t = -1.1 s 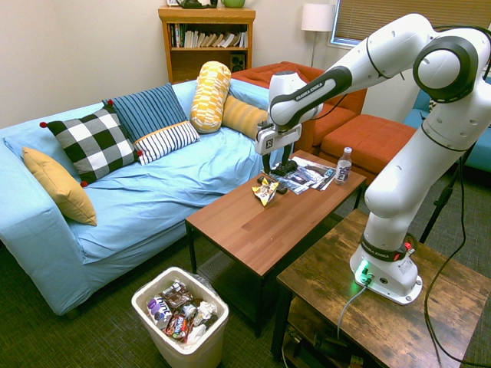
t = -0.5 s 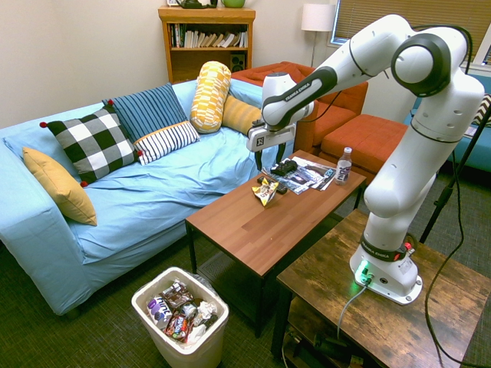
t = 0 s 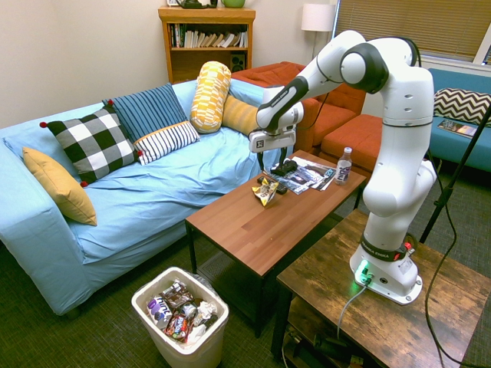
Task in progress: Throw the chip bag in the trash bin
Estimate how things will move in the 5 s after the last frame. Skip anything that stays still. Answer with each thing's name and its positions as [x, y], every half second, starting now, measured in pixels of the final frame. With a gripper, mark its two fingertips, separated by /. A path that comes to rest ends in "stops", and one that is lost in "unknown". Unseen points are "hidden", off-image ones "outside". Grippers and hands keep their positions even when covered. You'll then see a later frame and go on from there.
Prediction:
yellow chip bag: [265, 192] [265, 192] [265, 192] [265, 192] [265, 192] [261, 188] [255, 181] [224, 180] [176, 221] [165, 265] [174, 290]
robot gripper: [262, 170]/[281, 166] [266, 181]/[284, 177] [266, 189]/[284, 186] [263, 192]/[280, 190] [264, 192]/[273, 191] [263, 187]/[267, 187] [259, 180]/[262, 180] [229, 181]/[233, 180] [181, 219]/[185, 217] [170, 262]/[174, 259] [167, 269]/[175, 261]

